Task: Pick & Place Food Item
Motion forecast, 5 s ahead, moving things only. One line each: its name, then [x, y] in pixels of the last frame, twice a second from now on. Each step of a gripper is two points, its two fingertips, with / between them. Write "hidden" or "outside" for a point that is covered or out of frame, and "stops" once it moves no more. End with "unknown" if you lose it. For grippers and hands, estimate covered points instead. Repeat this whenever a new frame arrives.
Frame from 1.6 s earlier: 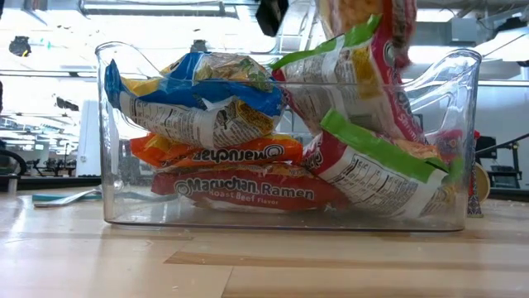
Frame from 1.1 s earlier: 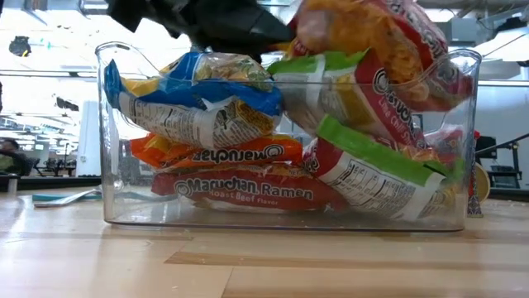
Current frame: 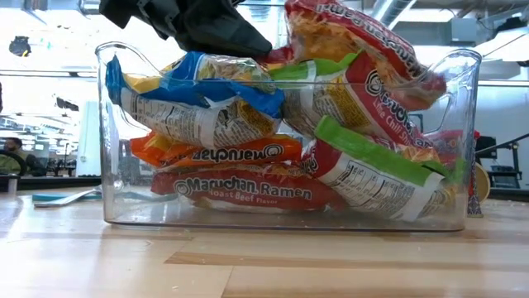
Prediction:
red ramen packet: [364, 55] [370, 60] [376, 64] [378, 65] [378, 65] [377, 66] [374, 71] [371, 73] [373, 72] stops
left gripper: [266, 55]/[272, 47] [243, 49]/[250, 42] [220, 44]/[228, 37] [217, 34]/[223, 28] [240, 44]/[246, 39] [270, 67]/[278, 61] [276, 80]/[286, 74] [277, 81]/[286, 76] [250, 54]/[257, 49] [223, 26]/[229, 22] [203, 18]/[208, 14]

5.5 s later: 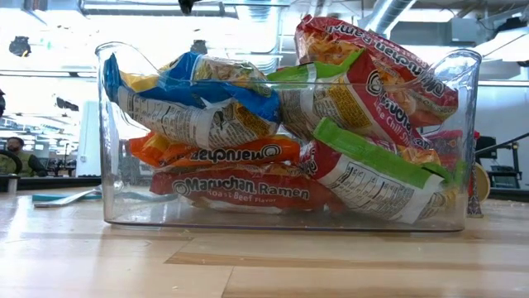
left gripper: [185, 14]/[190, 11] [183, 13]/[188, 10] [180, 12]/[185, 10] [180, 12]/[185, 10] [179, 12]/[184, 10] [178, 7]/[184, 7] stops
right gripper: outside outside [395, 17]/[401, 21] [396, 8]/[402, 16] [394, 5]/[405, 22] [393, 25]/[408, 39] [394, 72]/[418, 78] [389, 116]/[428, 119] [390, 137]/[434, 139] [381, 149]/[425, 151] [378, 155]/[422, 157]

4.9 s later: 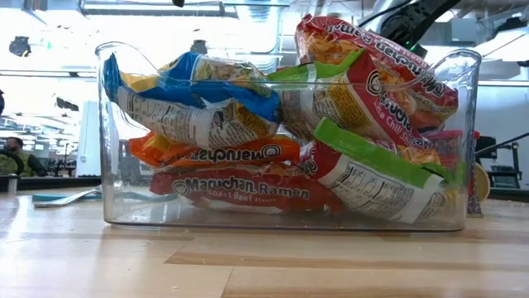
right gripper: [378, 154]/[422, 156] [380, 157]/[422, 159] [385, 161]/[422, 163] [391, 162]/[418, 164] [394, 162]/[415, 164] [395, 162]/[414, 163] [388, 150]/[407, 152] [371, 123]/[390, 125] [349, 110]/[369, 112] [332, 121]/[352, 124] [327, 137]/[347, 140]

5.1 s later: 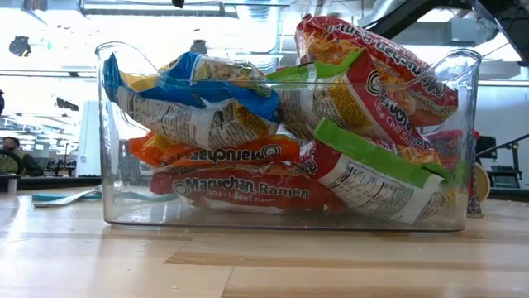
right gripper: [326, 141]/[346, 143] [328, 149]/[348, 151] [331, 158]/[350, 161] [332, 164]/[352, 166] [329, 166]/[357, 168] [325, 162]/[362, 165] [325, 138]/[364, 141] [341, 86]/[377, 90] [394, 41]/[410, 51] [408, 38]/[460, 20] [409, 72]/[467, 61]

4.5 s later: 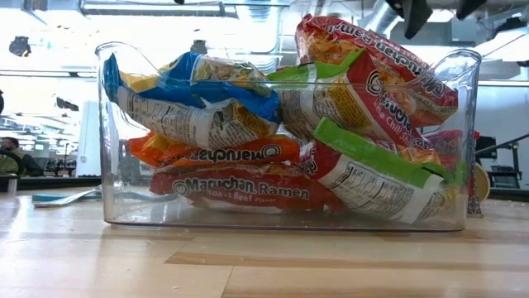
pink snack package: [450, 173] [450, 173] [450, 173] [450, 173] [450, 173] [450, 173] [450, 173] [445, 162] [434, 143] hidden hidden
right gripper: [408, 38]/[460, 20] [409, 72]/[467, 61] [409, 107]/[473, 102] [409, 141]/[479, 143] [416, 155]/[485, 157] [423, 167]/[488, 169] [431, 166]/[484, 167] [431, 150]/[479, 152] [427, 124]/[471, 126] [401, 114]/[443, 117] [371, 109]/[410, 112]

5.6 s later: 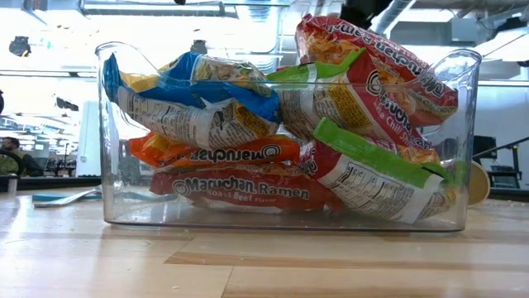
right gripper: [335, 103]/[371, 106] [322, 111]/[356, 113] [314, 126]/[347, 128] [312, 140]/[343, 143] [316, 150]/[346, 152] [318, 158]/[349, 160] [318, 161]/[352, 164] [318, 165]/[354, 167] [316, 164]/[357, 167] stops

